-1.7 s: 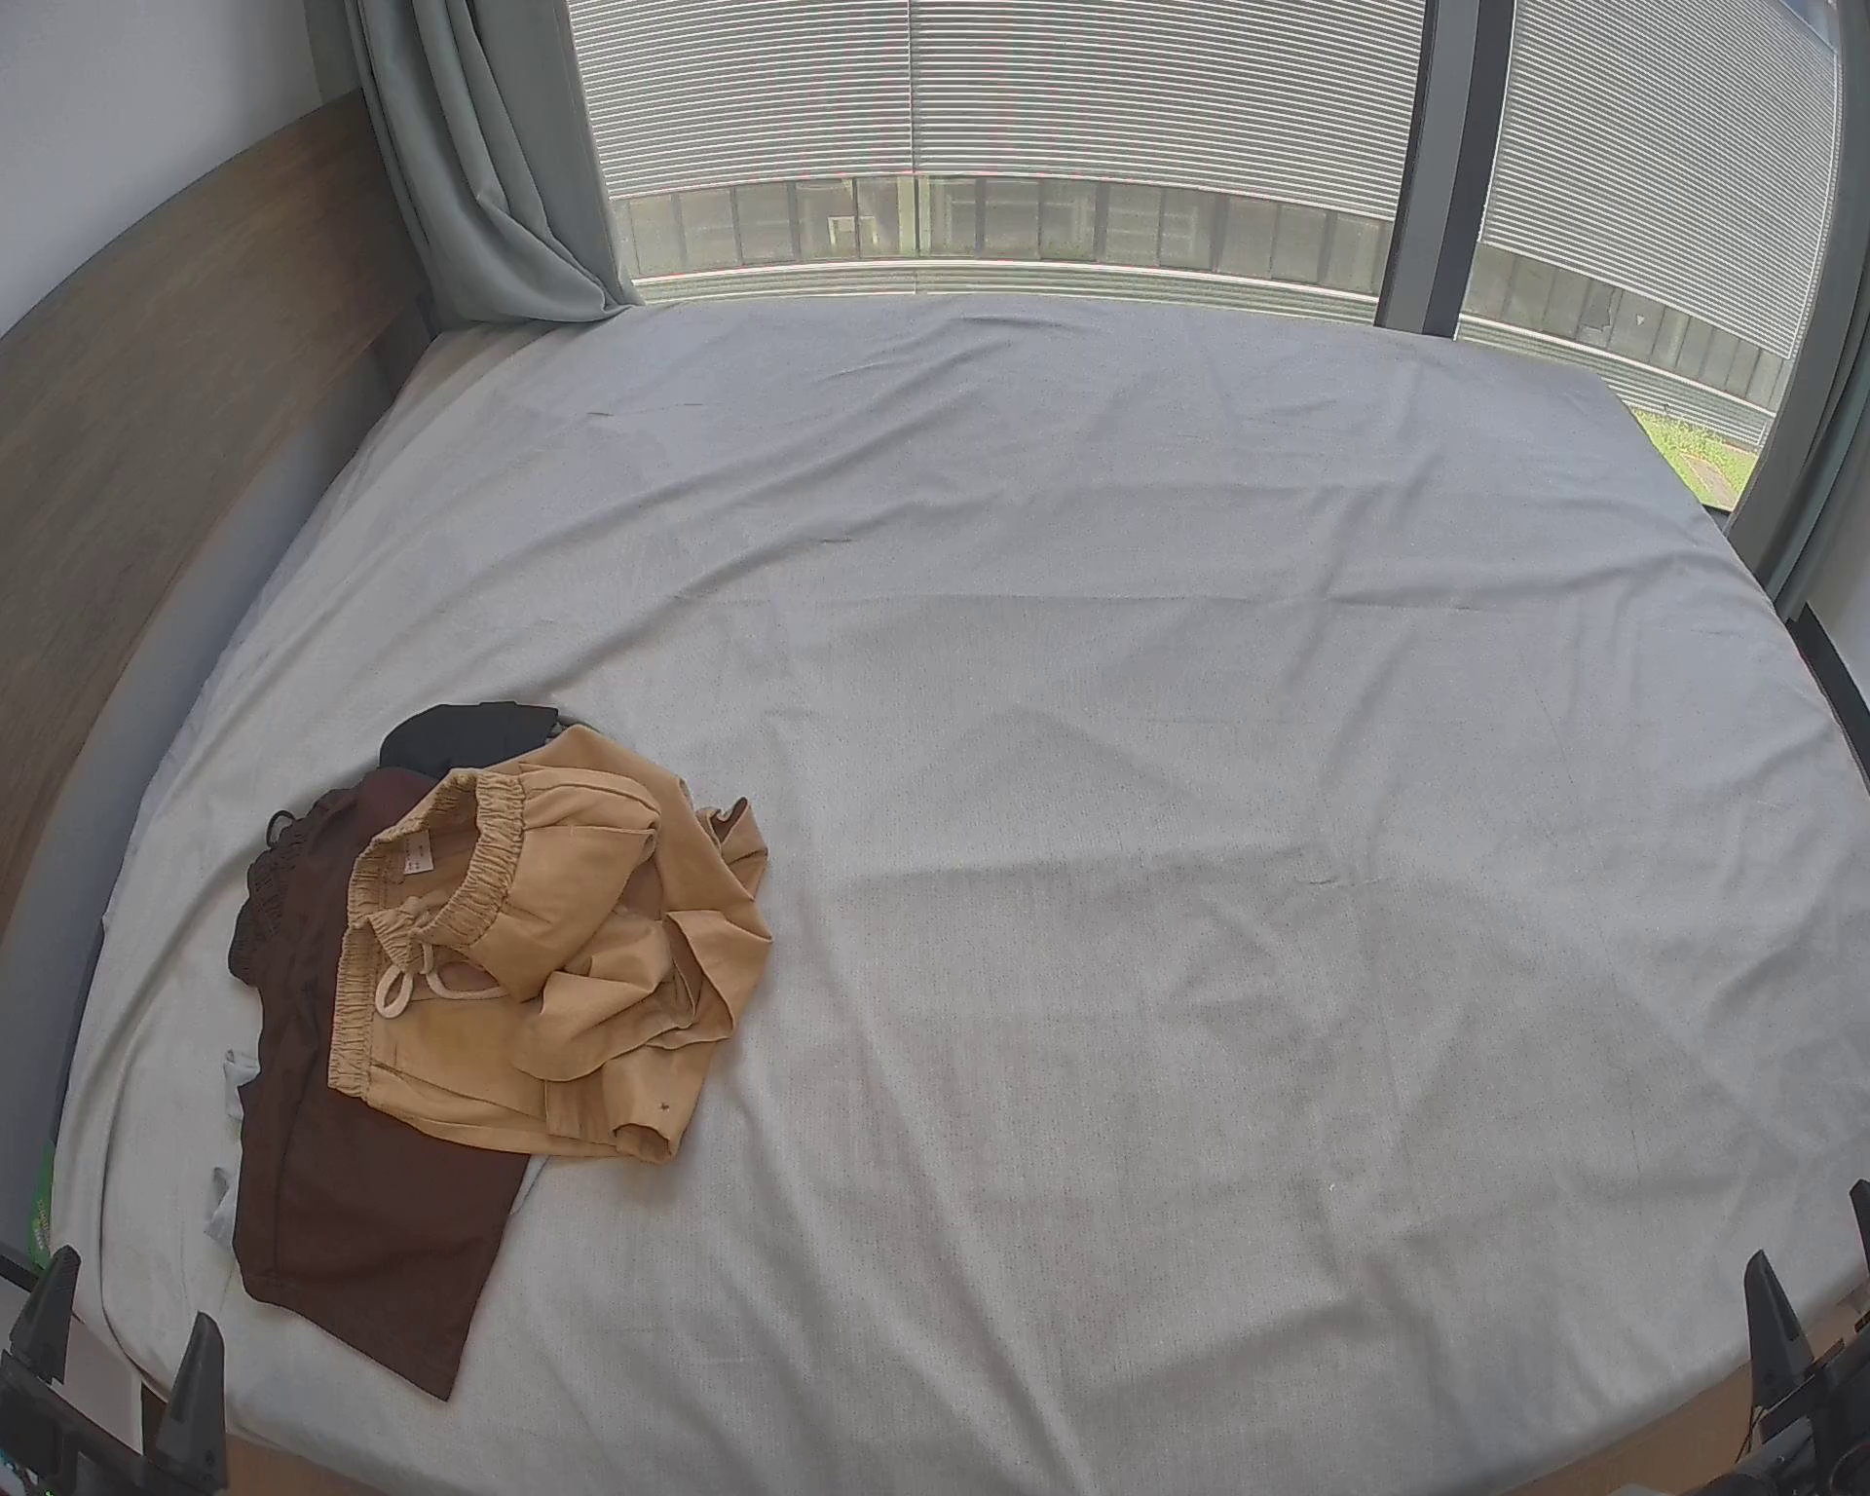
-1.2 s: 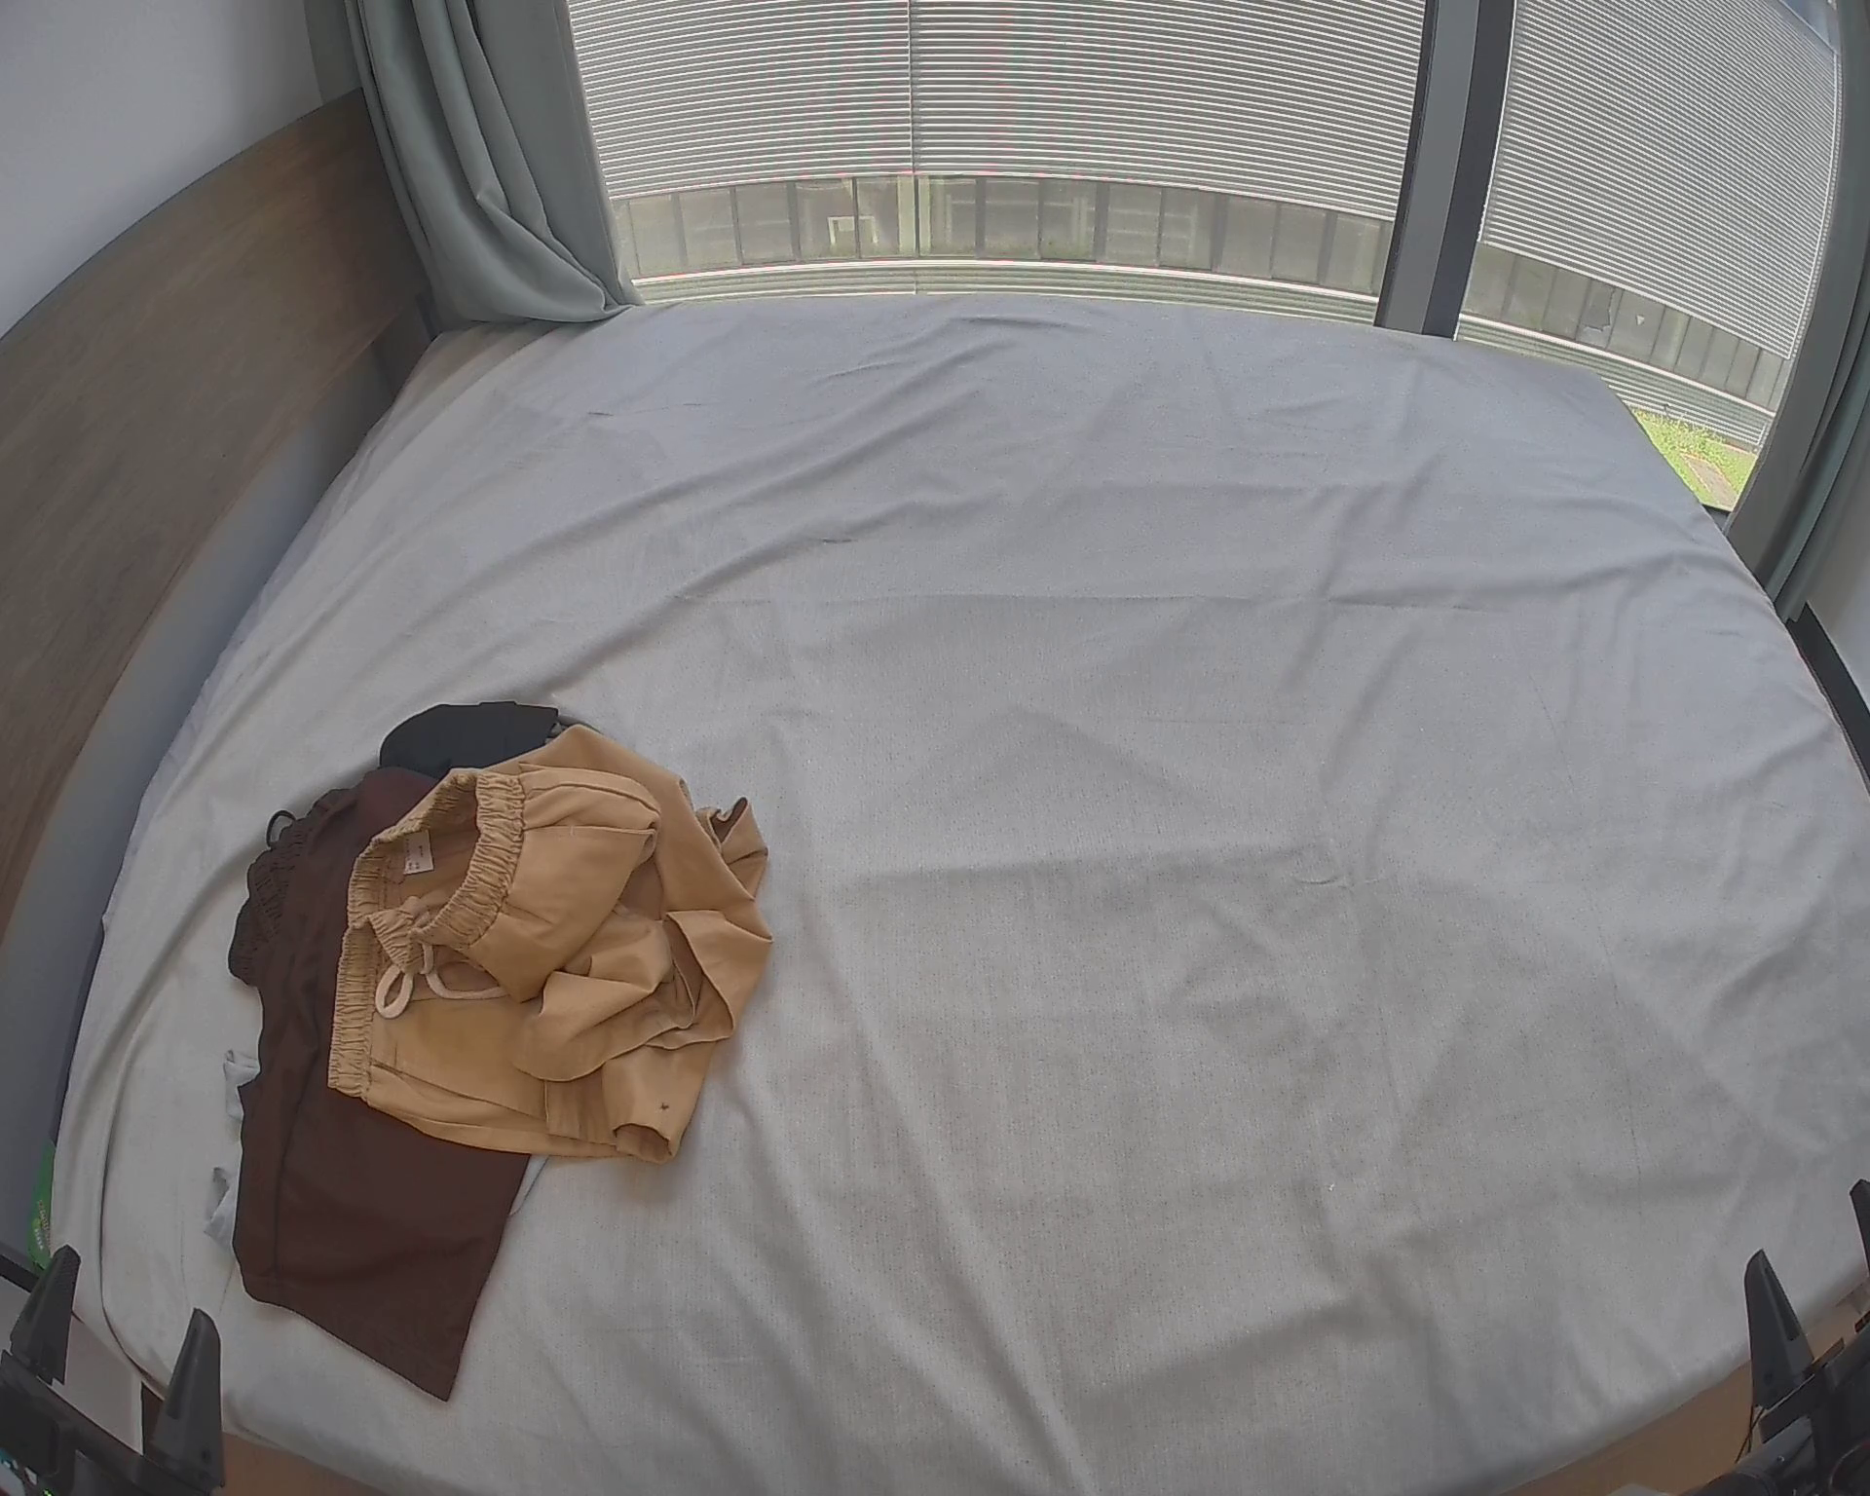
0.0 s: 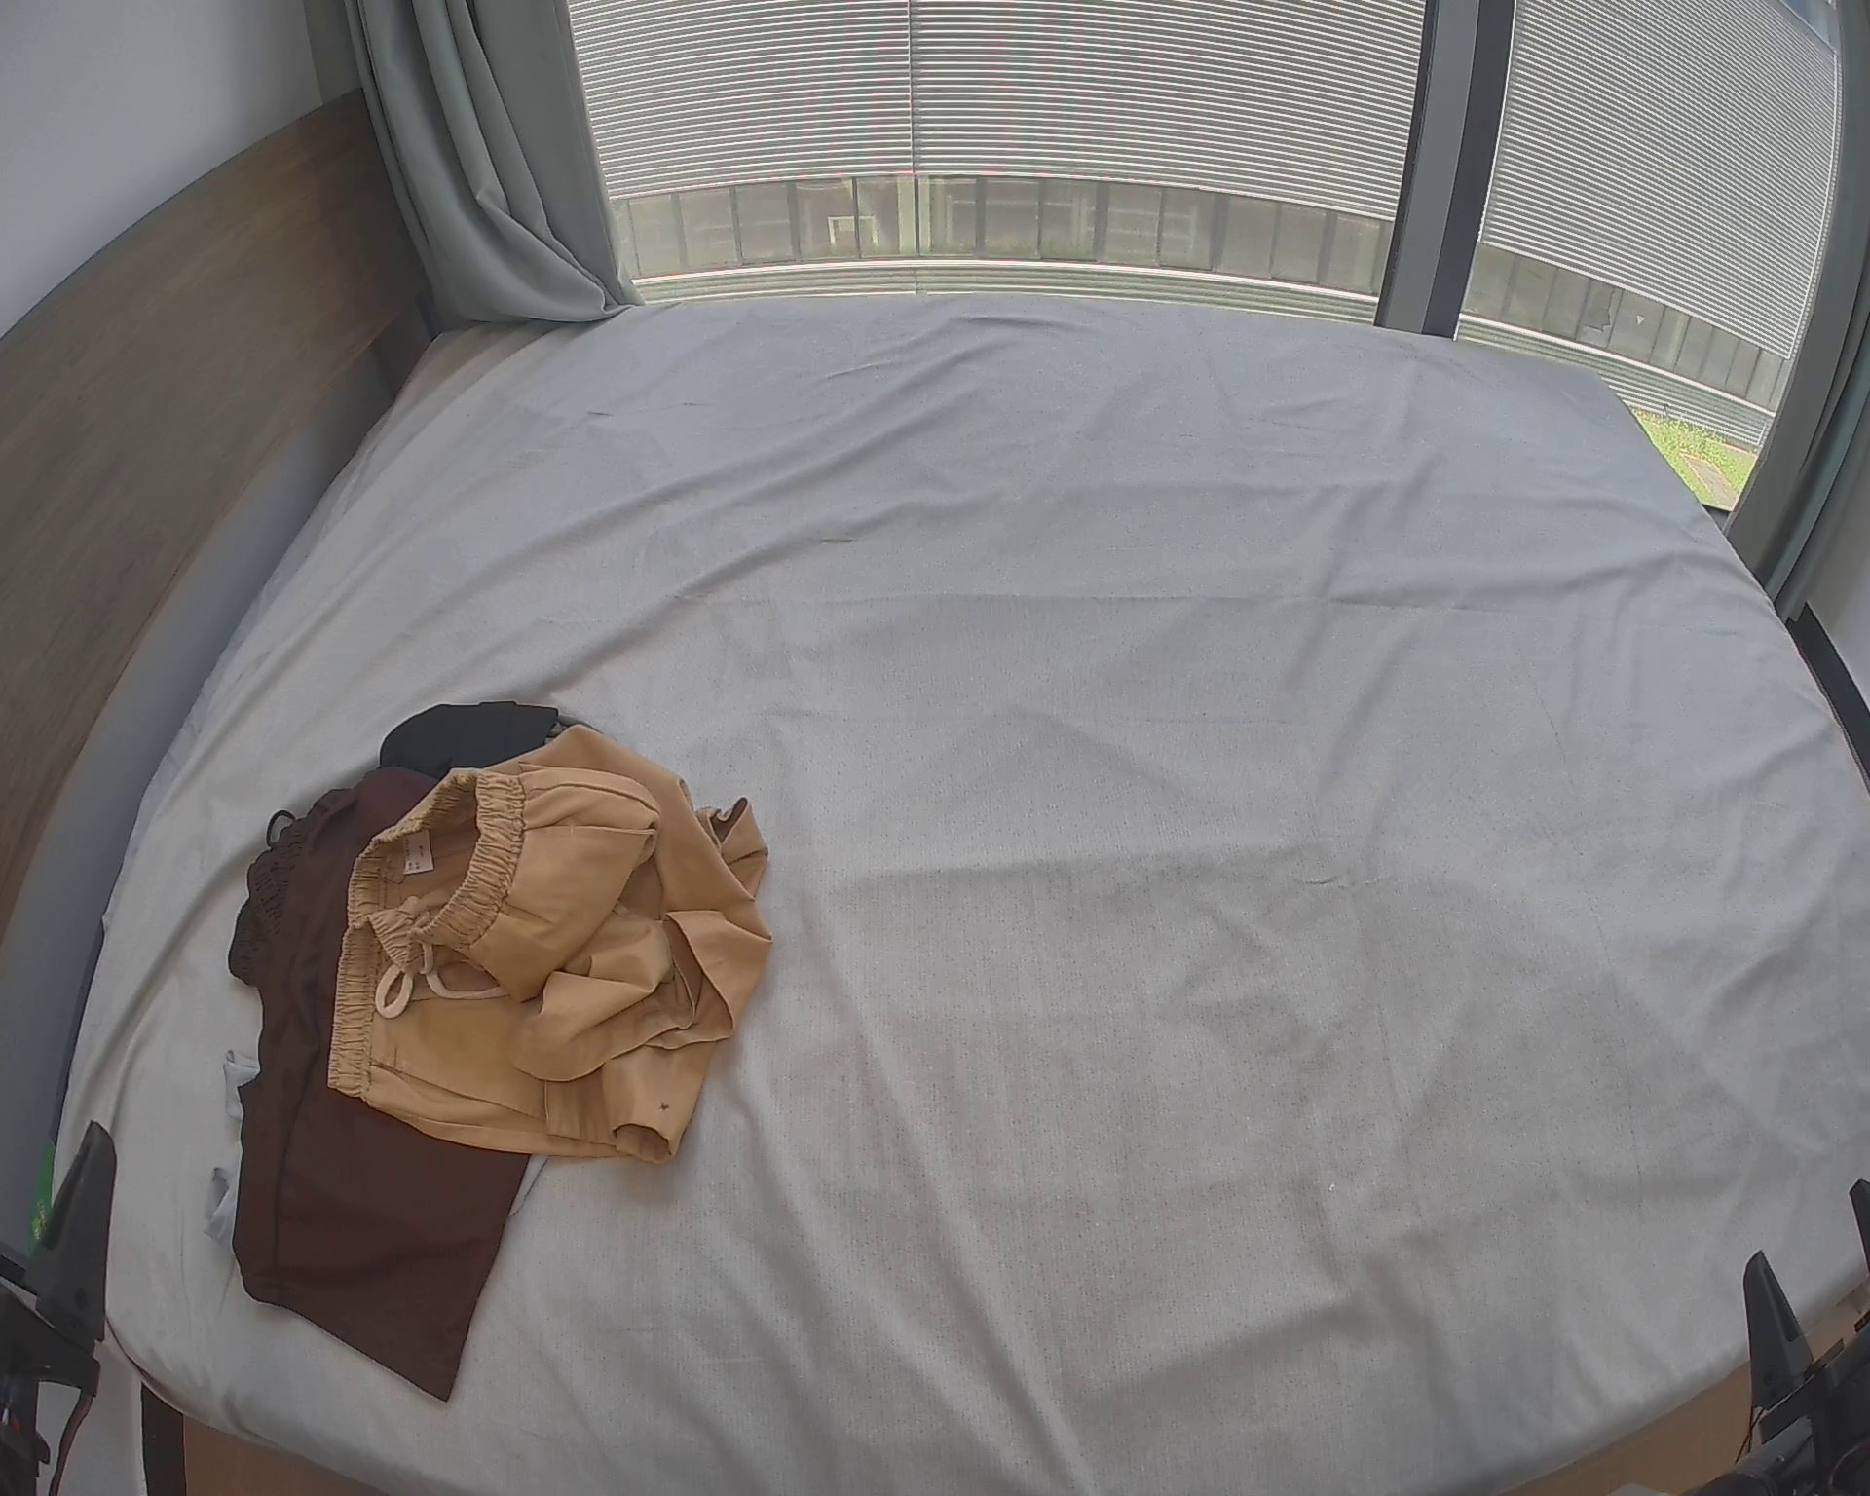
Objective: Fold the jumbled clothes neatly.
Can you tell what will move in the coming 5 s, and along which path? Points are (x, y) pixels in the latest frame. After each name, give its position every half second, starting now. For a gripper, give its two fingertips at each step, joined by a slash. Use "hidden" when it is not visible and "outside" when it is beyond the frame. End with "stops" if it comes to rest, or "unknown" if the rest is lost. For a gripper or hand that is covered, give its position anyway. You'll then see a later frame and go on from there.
robot's left gripper: outside/(103, 1134) (71, 1041)/(165, 1077) (187, 999)/(282, 1042) (250, 929)/(337, 954) (305, 905)/(395, 911) (362, 864)/(454, 855) (416, 854)/(508, 837) (484, 823)/(581, 805) (526, 821)/(622, 802) (574, 823)/(580, 821) (541, 824)/(546, 821)

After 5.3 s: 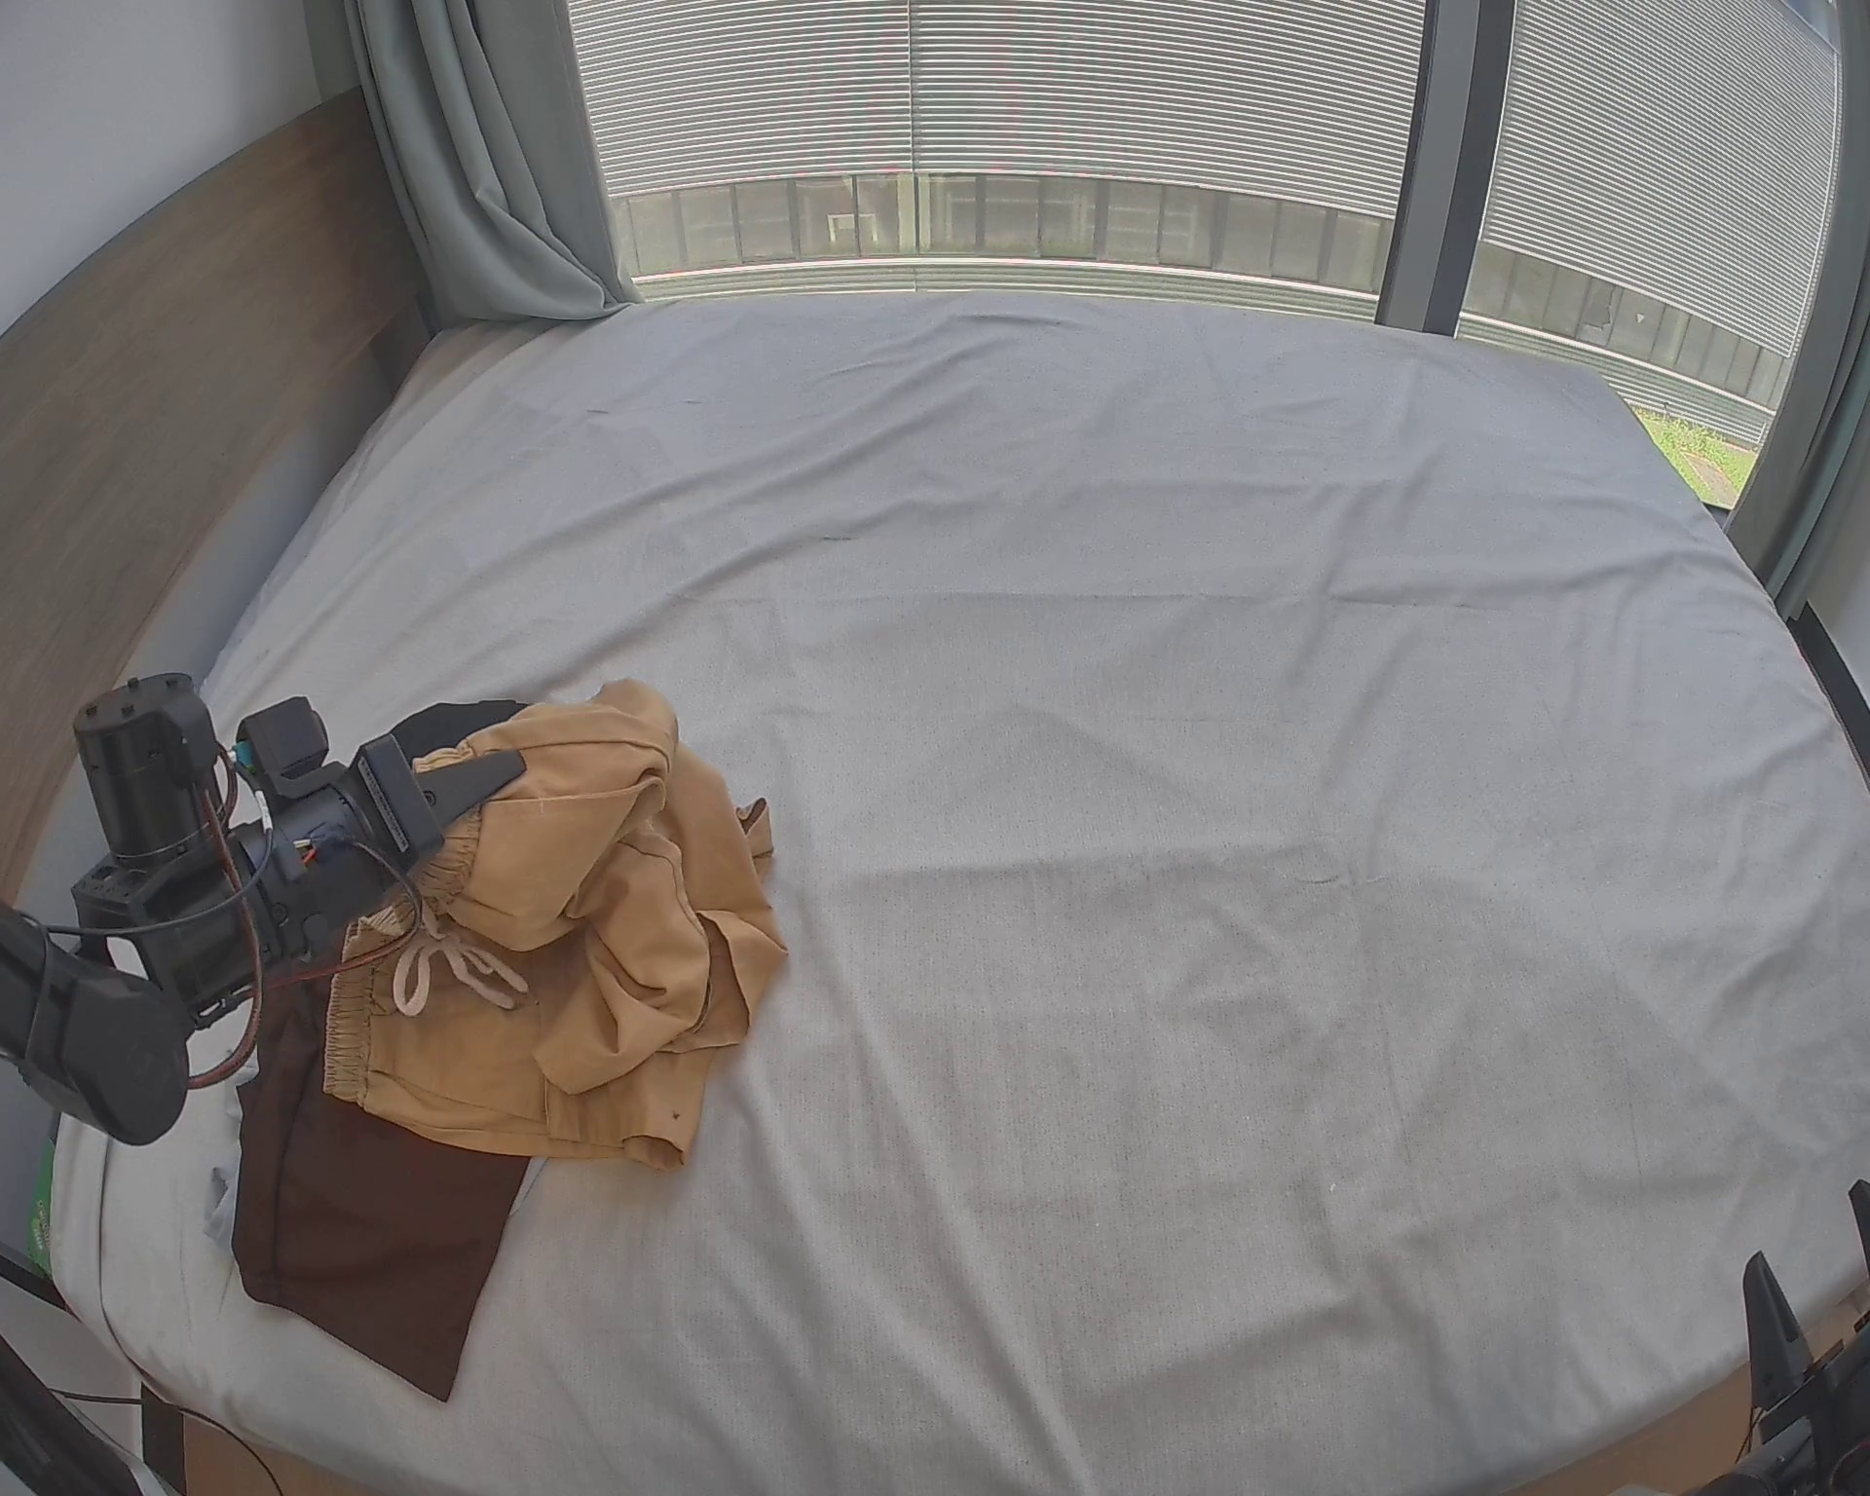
tan drawstring shorts: (567, 938) (573, 938) (590, 947) (631, 929) (690, 935) (774, 955) (871, 988) (999, 1001) (1175, 982) (1350, 964) (1208, 1004)
robot's left gripper: (518, 771)/(522, 767) (537, 797)/(541, 794) (580, 852)/(583, 850) (642, 767)/(645, 762) (712, 758)/(715, 752) (830, 750)/(833, 744) (1044, 795)/(1051, 789) (1231, 858)/(1238, 854) (1441, 771)/(1449, 765) (1552, 412)/(1557, 397) (1171, 656)/(1175, 647)

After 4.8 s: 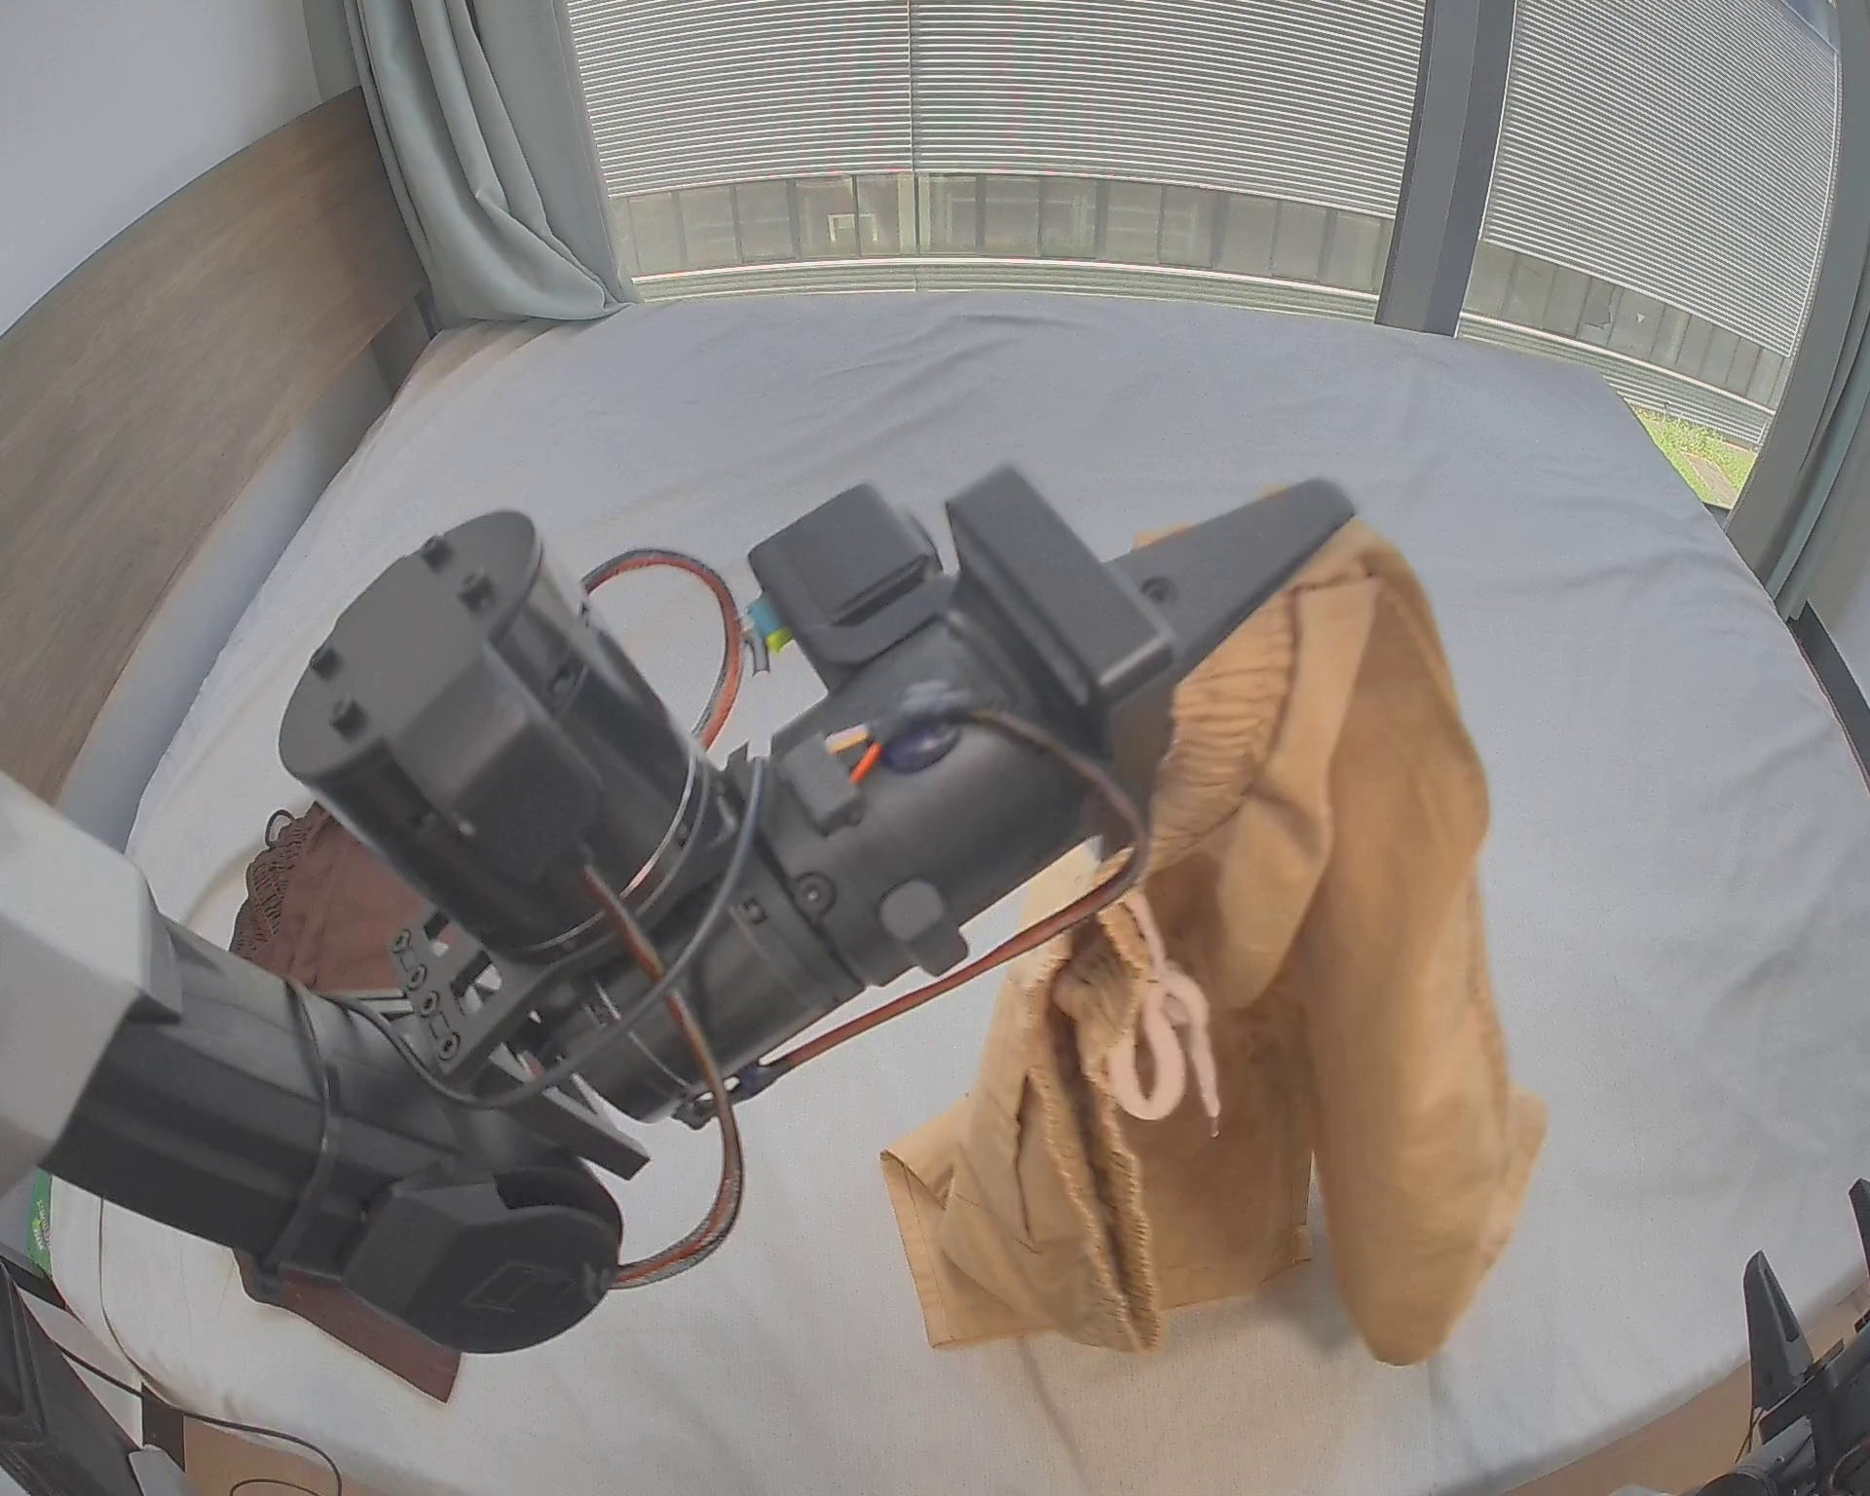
tan drawstring shorts: (1250, 982) (1144, 1037) (1074, 1070) (1058, 1083) (1052, 1093) stops
robot's left gripper: (1324, 521)/(1328, 508) (1041, 813)/(1045, 808) (879, 848)/(884, 844) (762, 895)/(766, 893) (751, 923)/(756, 921) (741, 919)/(746, 917) (737, 917)/(742, 915) (741, 918)/(746, 916) (735, 914)/(741, 912) (735, 912)/(741, 911) (715, 912)/(721, 911)
robot's right gripper: (1759, 1254)/(1856, 1184) (1759, 1254)/(1856, 1184) (1758, 1254)/(1856, 1184) (1758, 1254)/(1856, 1184) (1757, 1256)/(1856, 1184) (1757, 1256)/(1856, 1184) outside (1767, 1093)/(1839, 1004) (1622, 1155)/(1689, 1045) (1476, 1193)/(1548, 1082) (1376, 1239)/(1457, 1174)

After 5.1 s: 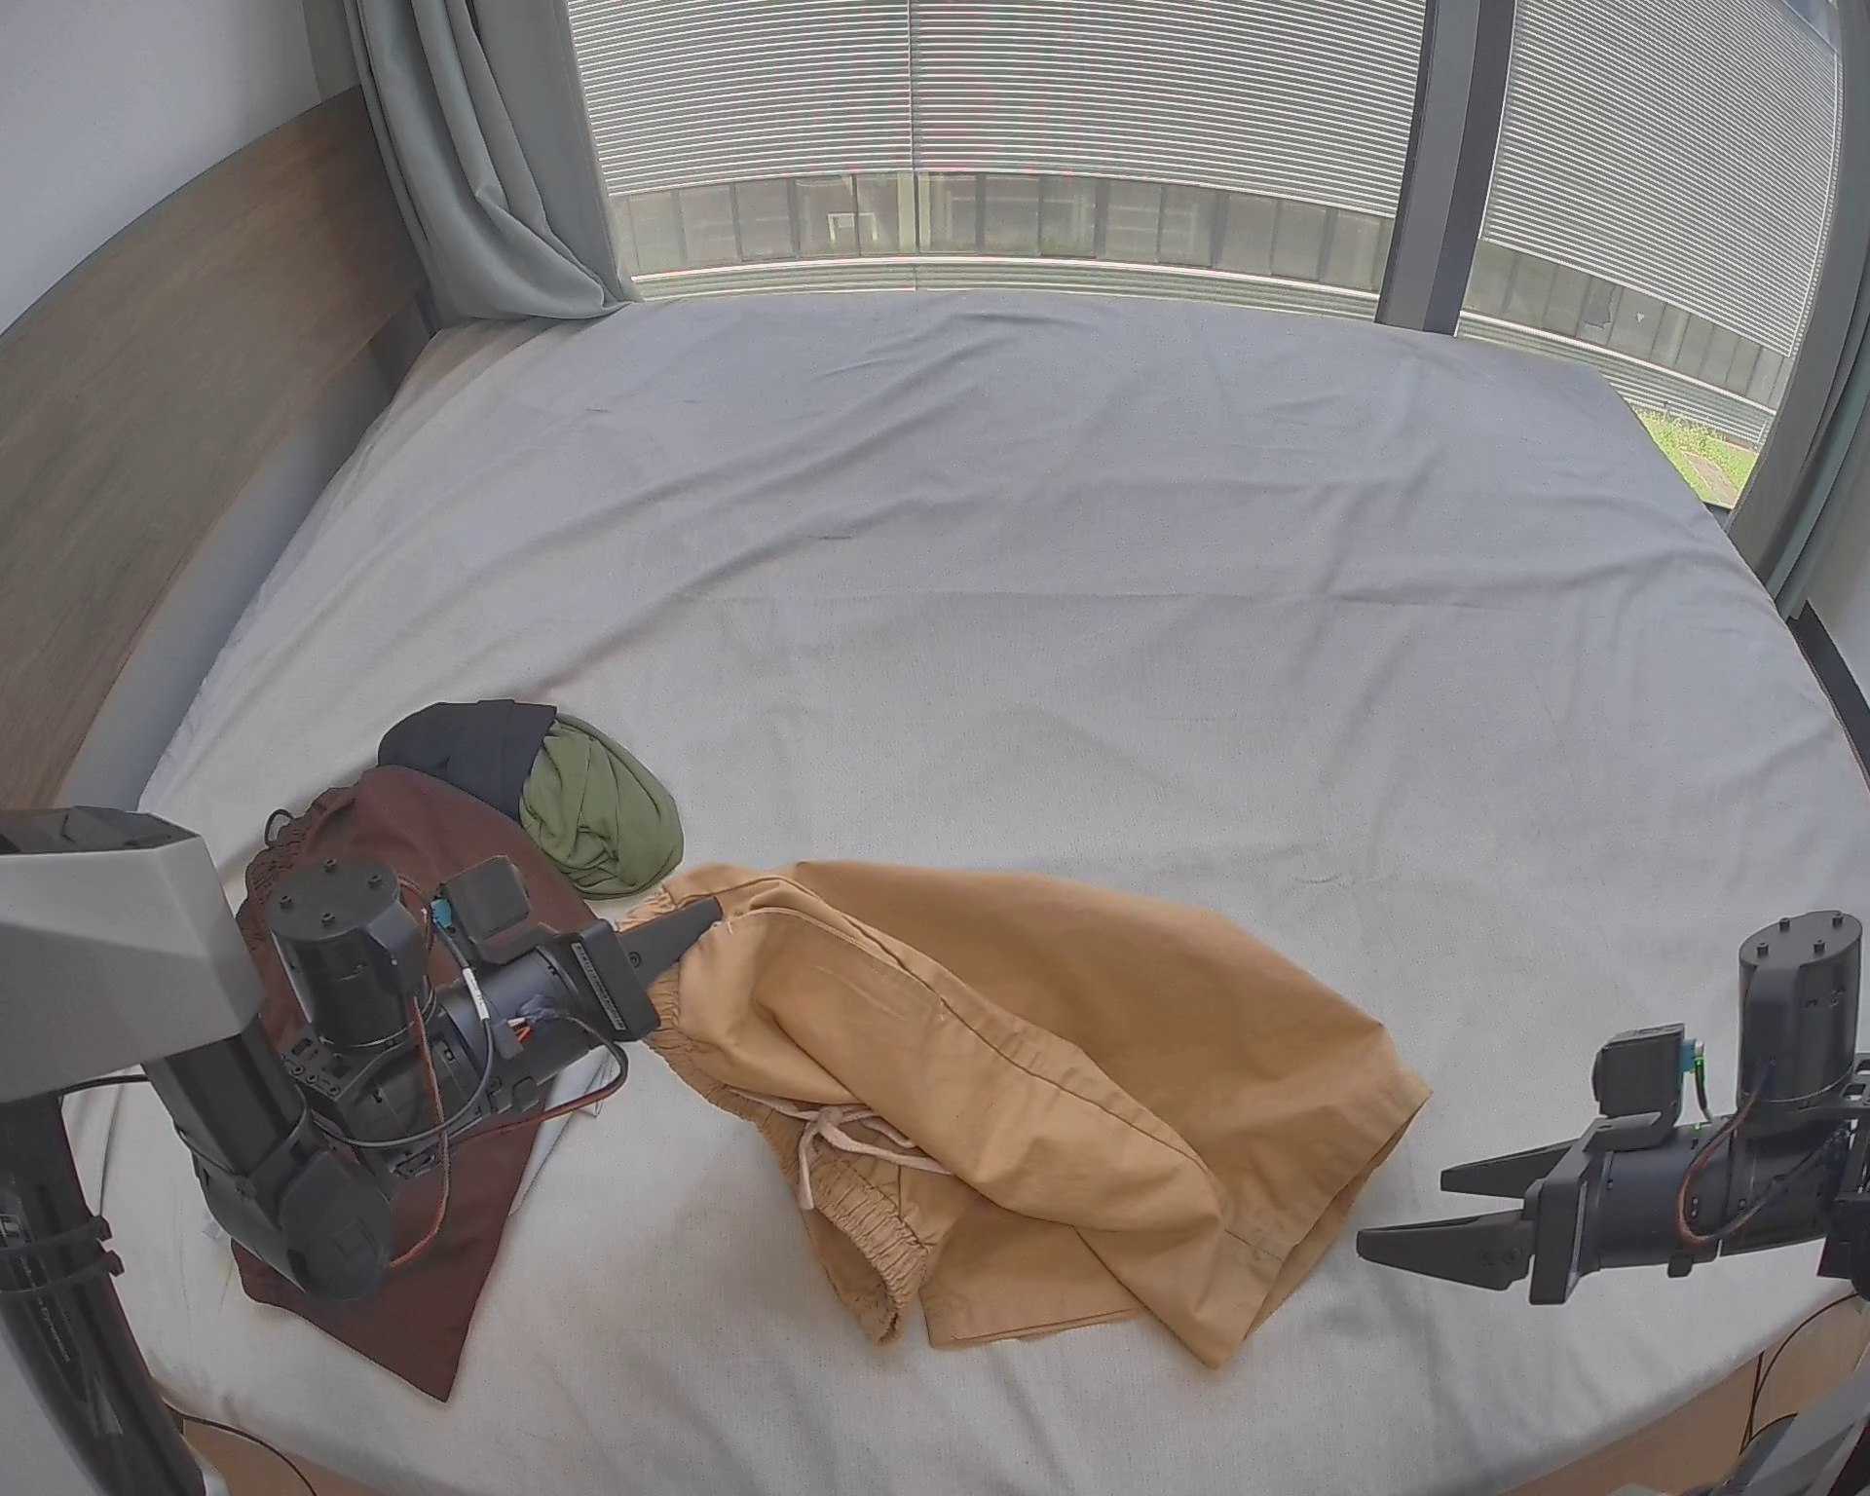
robot's right gripper: (1362, 1235)/(1444, 1173) (1292, 1264)/(1382, 1218) (1261, 1277)/(1353, 1239) (1233, 1285)/(1325, 1258) (1210, 1272)/(1300, 1256) (1197, 1255)/(1284, 1243) (1245, 1254)/(1249, 1253) (1273, 1166)/(1276, 1166) (1318, 1049)/(1320, 1049) (1305, 1084)/(1309, 1085) (1236, 1152)/(1302, 1162)

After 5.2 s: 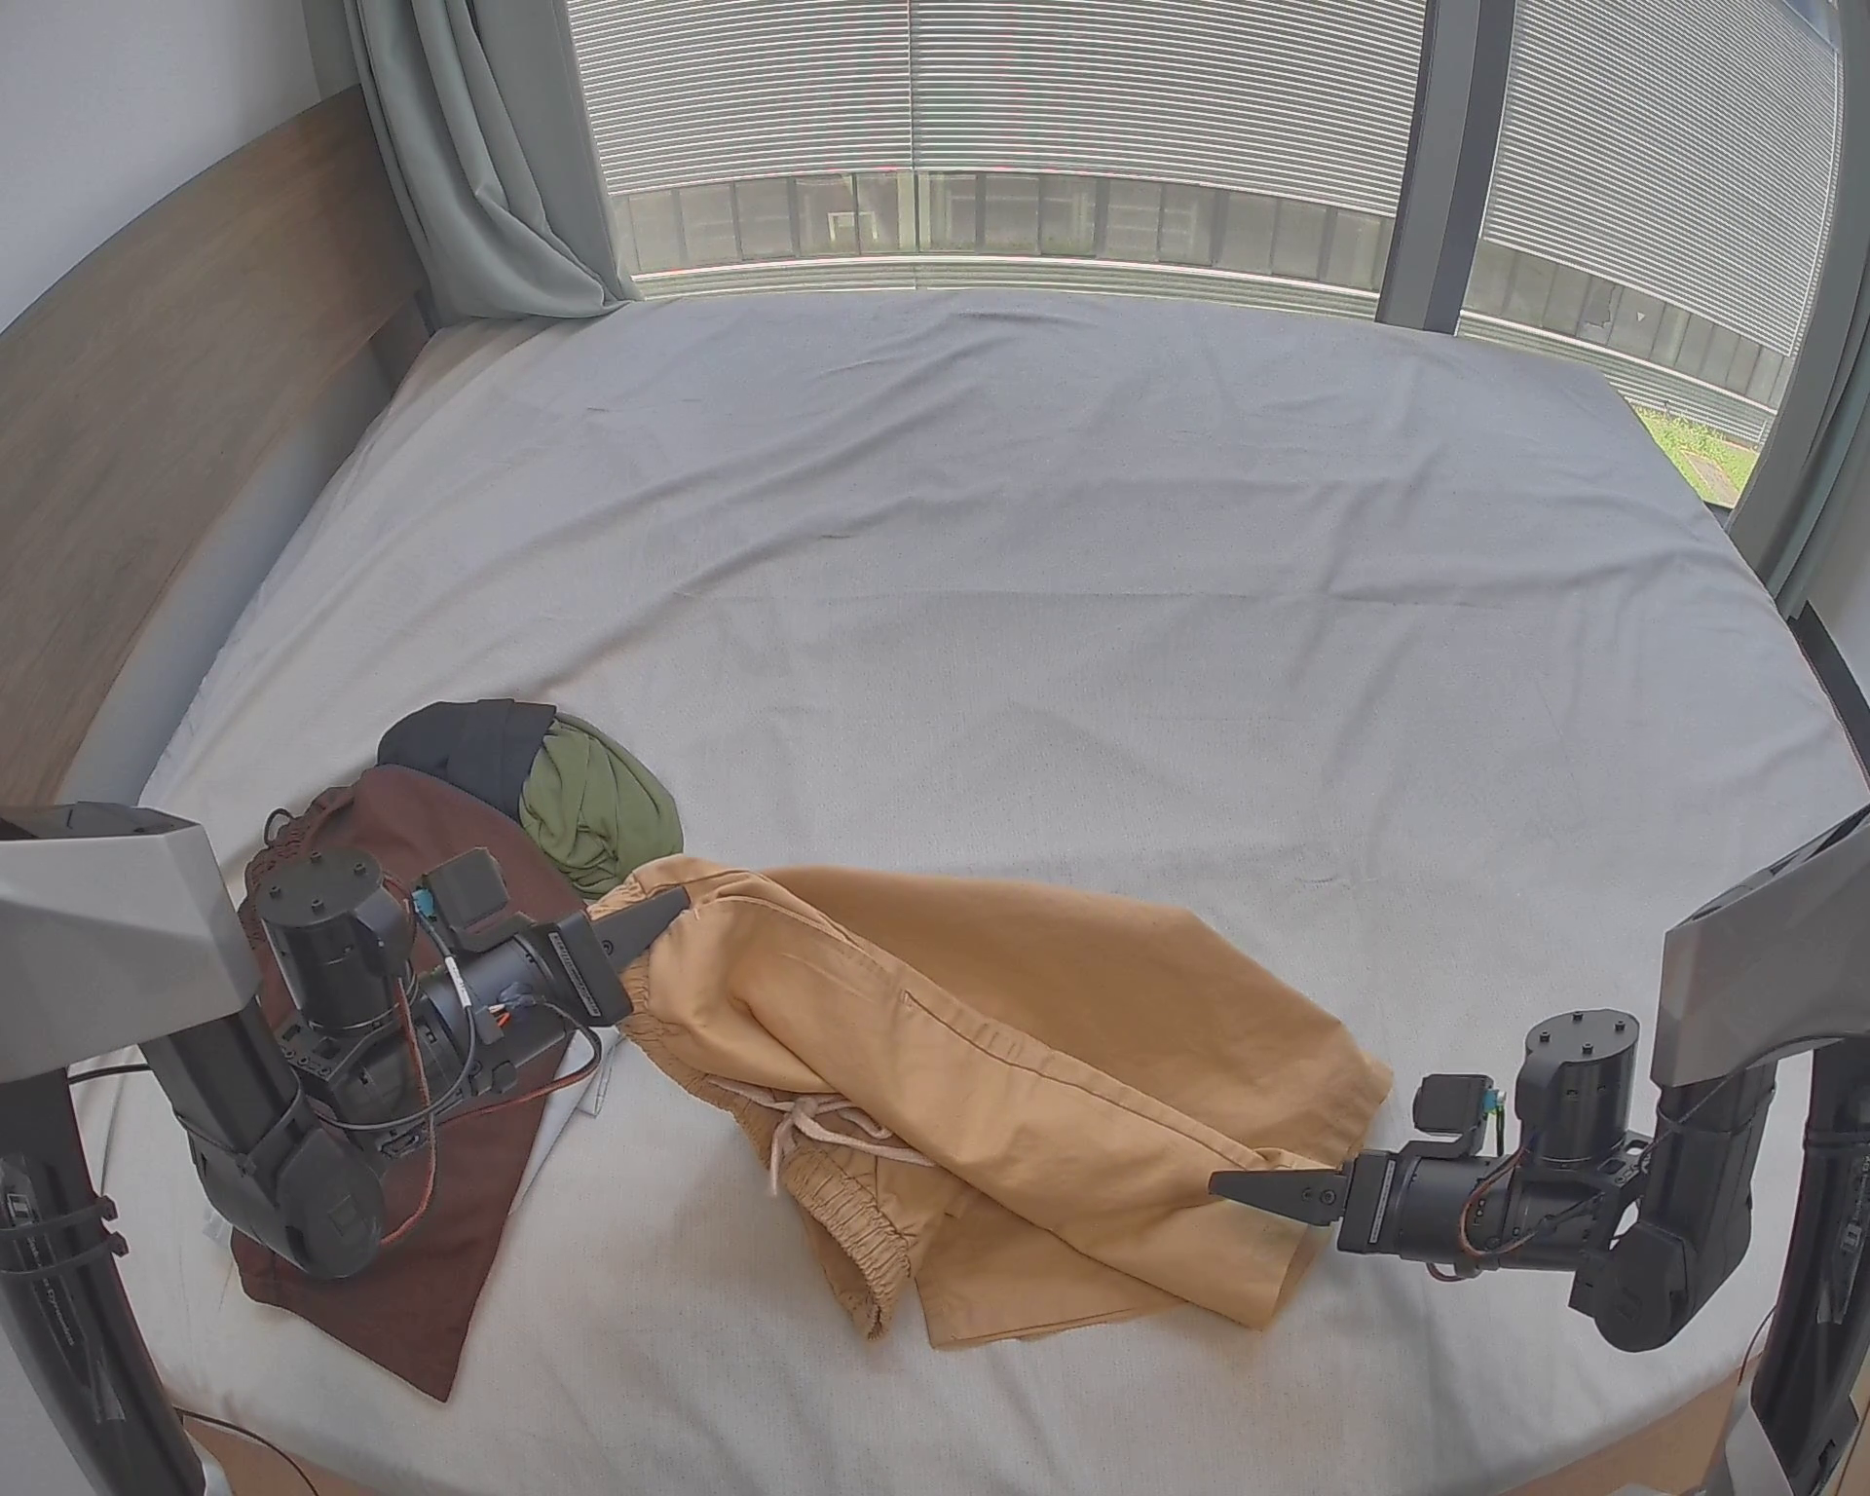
tan drawstring shorts: (1005, 1075) (1003, 1073) (1001, 1071) (996, 1064) (988, 1052) (979, 1028) (973, 996) (950, 967) (952, 954) stops
robot's left gripper: (678, 901)/(683, 900) (673, 895)/(678, 893) (673, 894)/(678, 893) (664, 887)/(669, 886) (646, 846)/(651, 845) (638, 810)/(643, 809) (606, 757)/(611, 756) (542, 723)/(546, 723) (516, 721)/(520, 720) stops
robot's right gripper: (1215, 1177)/(1286, 1186) (1186, 1160)/(1256, 1177) (1167, 1122)/(1237, 1151) (1213, 1114)/(1216, 1115) (1243, 1030)/(1246, 1032) (1268, 965)/(1270, 966) (1302, 892)/(1304, 894) (1318, 864)/(1320, 866) (1335, 847)/(1336, 848) (1362, 820)/(1364, 822) (1391, 802)/(1392, 804)

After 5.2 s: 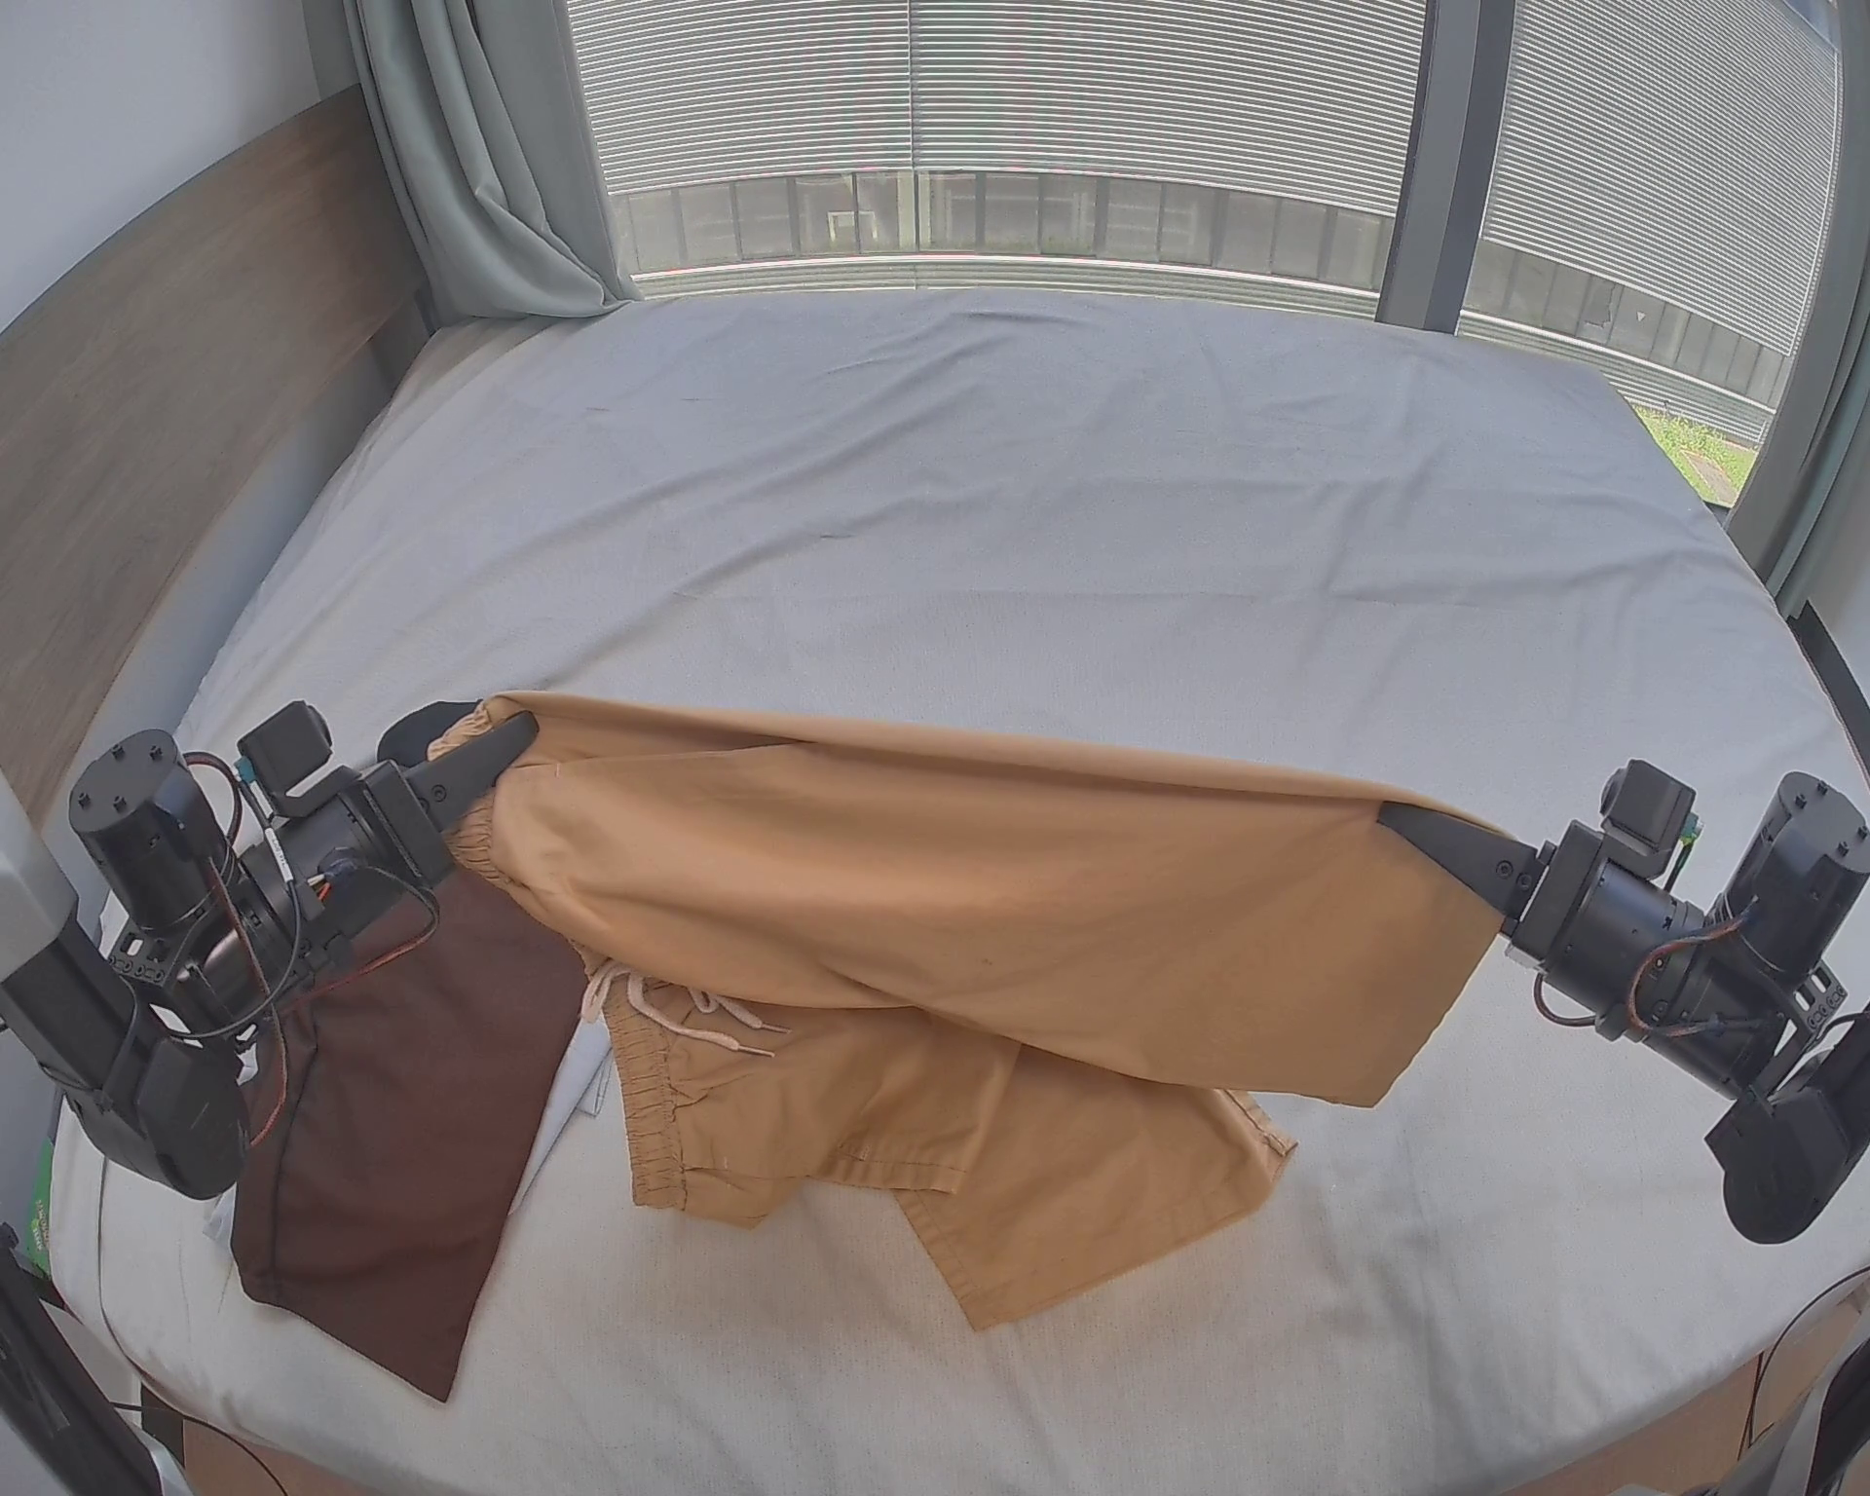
robot's left gripper: (515, 727)/(518, 725) (518, 727)/(522, 726) (521, 713)/(525, 712) (545, 692)/(549, 689) (585, 686)/(590, 683) (609, 685)/(613, 682) (615, 676)/(618, 672) (604, 712)/(654, 654) (595, 734)/(647, 672) (562, 746)/(618, 686) (540, 804)/(588, 777)
robot's right gripper: (1398, 800)/(1399, 802) (1388, 737)/(1389, 739) (1345, 677)/(1346, 679) (1326, 660)/(1328, 662) (1297, 654)/(1299, 656) (1268, 655)/(1270, 657) (1257, 653)/(1259, 655) (1243, 615)/(1282, 650) (1262, 655)/(1304, 693) (1249, 724)/(1294, 765) (1264, 798)/(1314, 824)

